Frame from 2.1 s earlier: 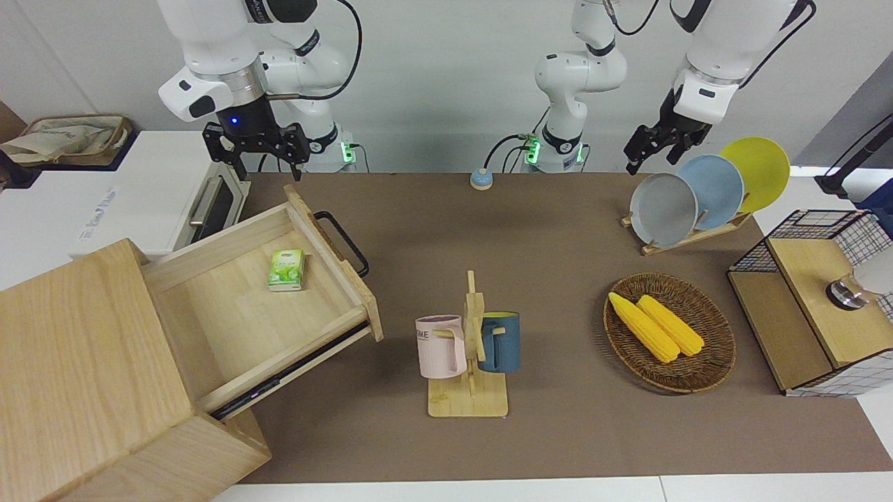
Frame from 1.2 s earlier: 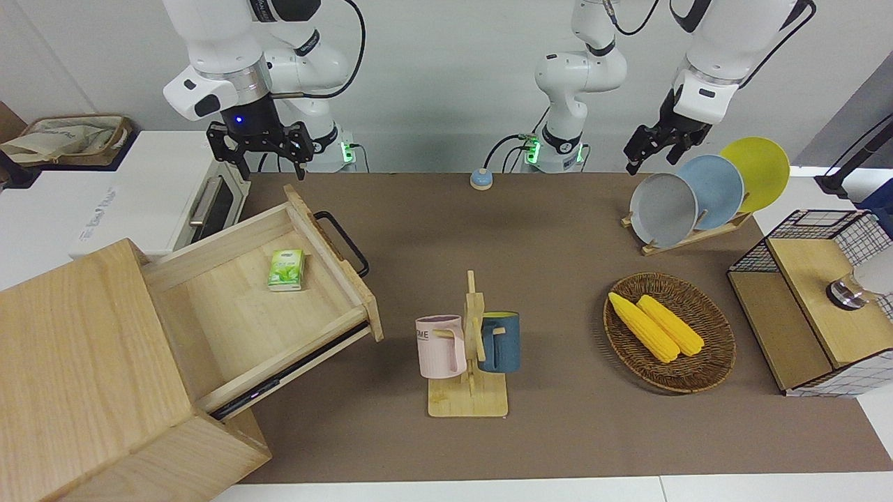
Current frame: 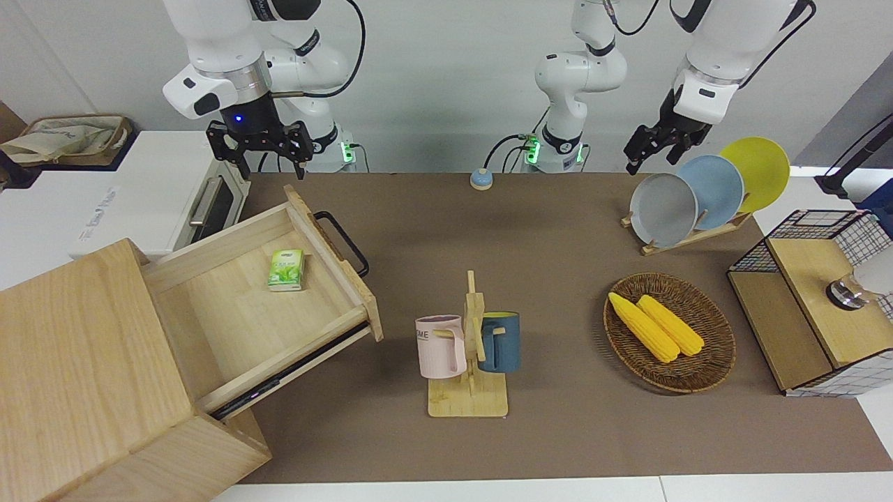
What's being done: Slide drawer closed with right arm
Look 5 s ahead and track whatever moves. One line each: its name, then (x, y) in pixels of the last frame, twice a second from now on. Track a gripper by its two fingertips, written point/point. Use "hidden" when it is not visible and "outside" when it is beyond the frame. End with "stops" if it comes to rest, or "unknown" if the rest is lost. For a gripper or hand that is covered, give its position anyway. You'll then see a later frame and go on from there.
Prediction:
robot's right gripper: (251, 176)/(301, 177) (250, 171)/(301, 171) (253, 169)/(304, 170) (273, 169)/(297, 170) (316, 162)/(316, 162) (354, 152)/(355, 152) (393, 179)/(393, 179) (391, 201)/(391, 201) (391, 223)/(391, 224) (379, 239)/(379, 239) (367, 253)/(367, 253)

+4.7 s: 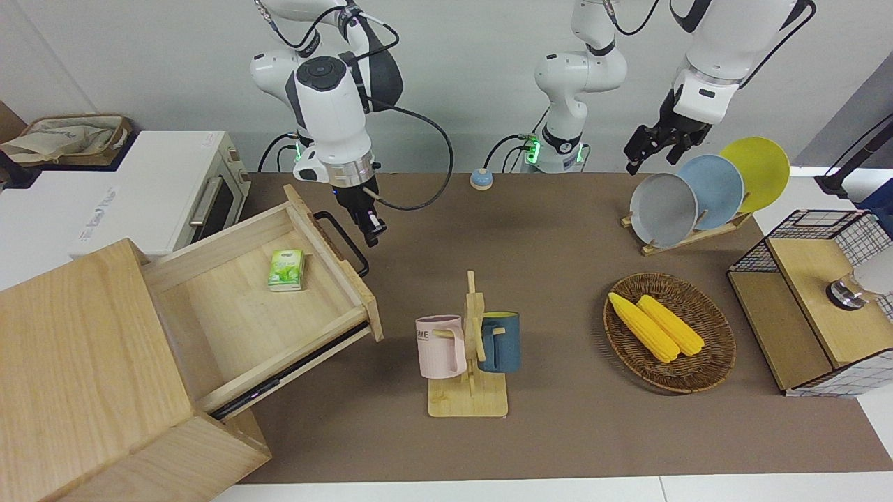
wooden drawer with black handle: (260, 297) (260, 297) (236, 310) (210, 323) (185, 337) (159, 351) (133, 365) (112, 376) stops
small green box: (286, 271) (286, 271) (261, 283) (235, 296) (212, 307) hidden hidden hidden hidden hidden hidden
robot's right gripper: (374, 244)/(375, 244) (366, 256)/(366, 256) (356, 268)/(356, 268) (332, 283)/(333, 283) (293, 294)/(293, 294) (249, 306)/(249, 307) (222, 324)/(222, 324) (215, 326)/(215, 327) (213, 327)/(213, 327) (227, 296)/(233, 302) (250, 241)/(282, 258)

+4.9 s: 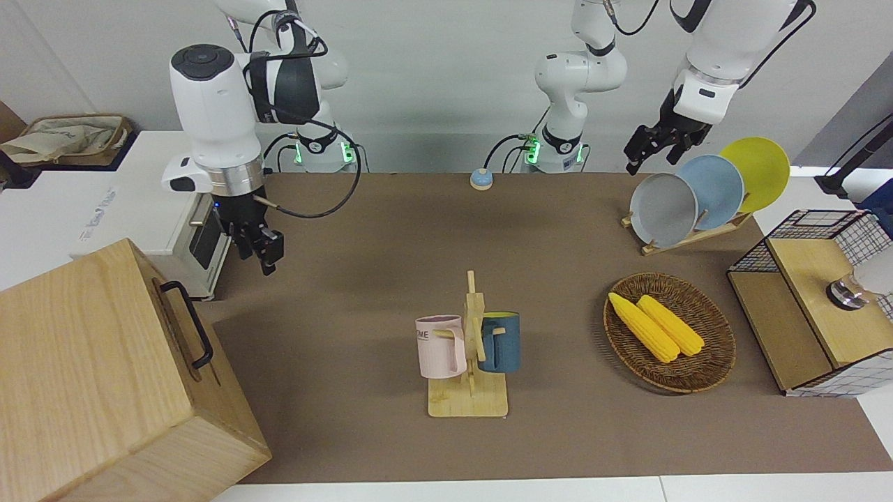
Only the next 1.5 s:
robot's right gripper: (249, 257)/(270, 272) (254, 206)/(298, 218) (242, 166)/(291, 169) (232, 150)/(281, 150)

